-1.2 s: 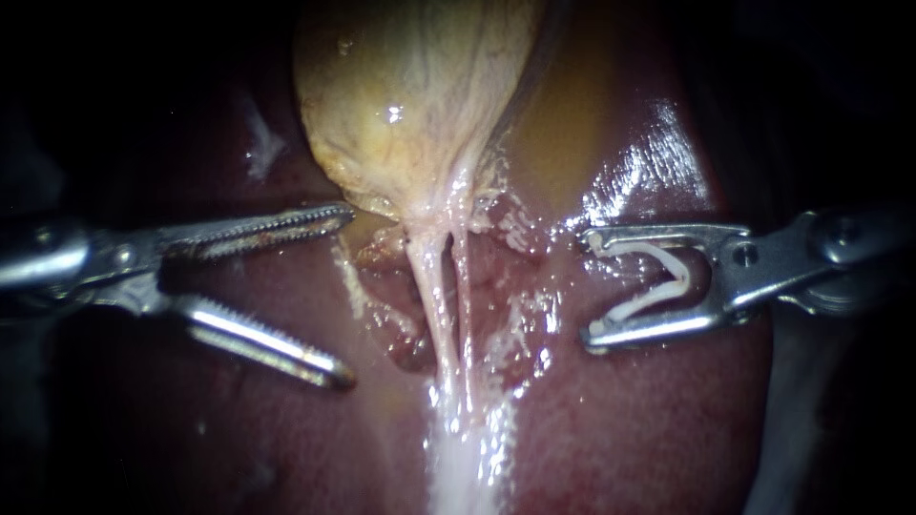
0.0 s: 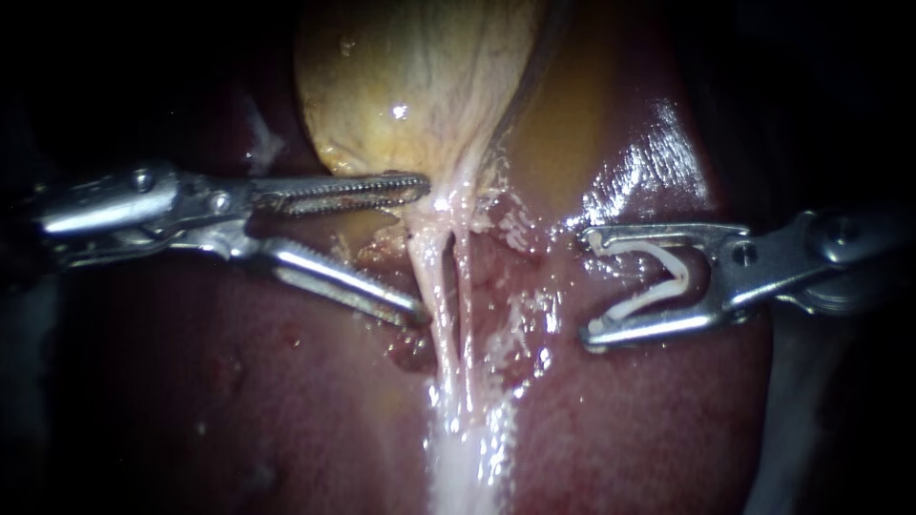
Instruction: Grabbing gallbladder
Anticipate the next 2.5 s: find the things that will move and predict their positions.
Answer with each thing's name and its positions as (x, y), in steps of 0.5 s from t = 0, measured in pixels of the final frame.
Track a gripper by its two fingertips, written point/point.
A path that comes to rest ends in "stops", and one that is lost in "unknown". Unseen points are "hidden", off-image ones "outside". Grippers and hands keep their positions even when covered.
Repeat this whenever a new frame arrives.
left gripper: (428, 186)/(428, 316) (441, 216)/(443, 270) (437, 226)/(438, 246) (421, 225)/(420, 237) (403, 216)/(401, 230) (388, 205)/(386, 220)

